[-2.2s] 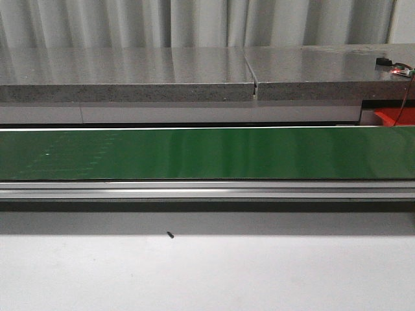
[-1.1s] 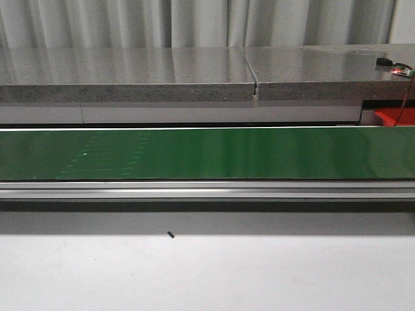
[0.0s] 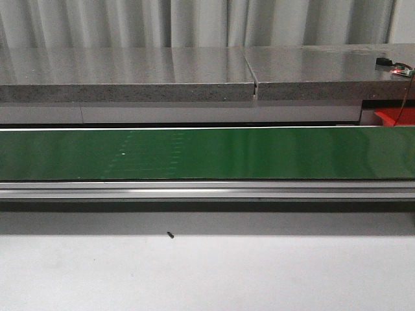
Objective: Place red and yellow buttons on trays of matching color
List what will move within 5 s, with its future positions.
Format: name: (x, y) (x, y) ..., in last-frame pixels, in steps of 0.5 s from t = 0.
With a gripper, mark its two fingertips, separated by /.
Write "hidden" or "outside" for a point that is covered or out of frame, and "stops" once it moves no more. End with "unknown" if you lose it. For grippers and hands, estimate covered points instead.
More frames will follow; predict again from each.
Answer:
red mushroom push button: hidden hidden hidden hidden hidden hidden hidden (10, 133) (25, 132) (41, 131) (59, 131)

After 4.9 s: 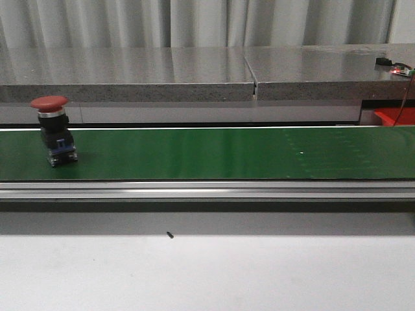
red mushroom push button: (55, 131) (73, 131) (91, 131) (109, 130) (130, 130) (151, 130) (171, 130) (190, 130) (207, 130) (227, 130) (246, 130)
red mushroom push button: hidden hidden hidden hidden hidden hidden hidden (4, 125) (11, 123) (26, 123) (43, 123)

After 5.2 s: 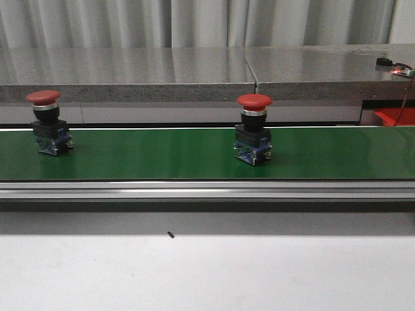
red mushroom push button: (254, 130) (275, 129) (297, 129) (319, 129) (360, 106) hidden hidden hidden hidden hidden hidden
red mushroom push button: (49, 123) (69, 123) (89, 123) (109, 122) (128, 122) (147, 122) (165, 121) (183, 121) (201, 121) (218, 121) (238, 121)
robot's right gripper: outside outside (325, 76)/(373, 80) (302, 108)/(344, 107) (320, 110)/(343, 109) outside outside outside outside outside outside

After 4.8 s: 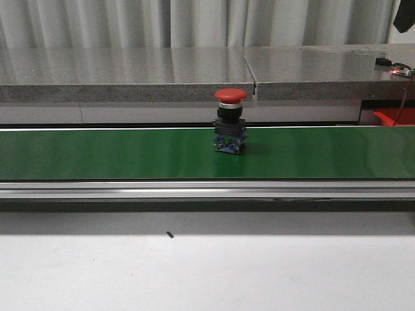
red mushroom push button: (230, 121) (250, 121) (268, 121) (286, 121) (309, 107) (348, 53) hidden hidden hidden hidden hidden
robot's right gripper: (410, 24)/outside (379, 46)/outside (301, 78)/(340, 78) (276, 97)/(313, 98) (280, 105)/(300, 105) (371, 22)/(392, 26) outside outside outside outside outside

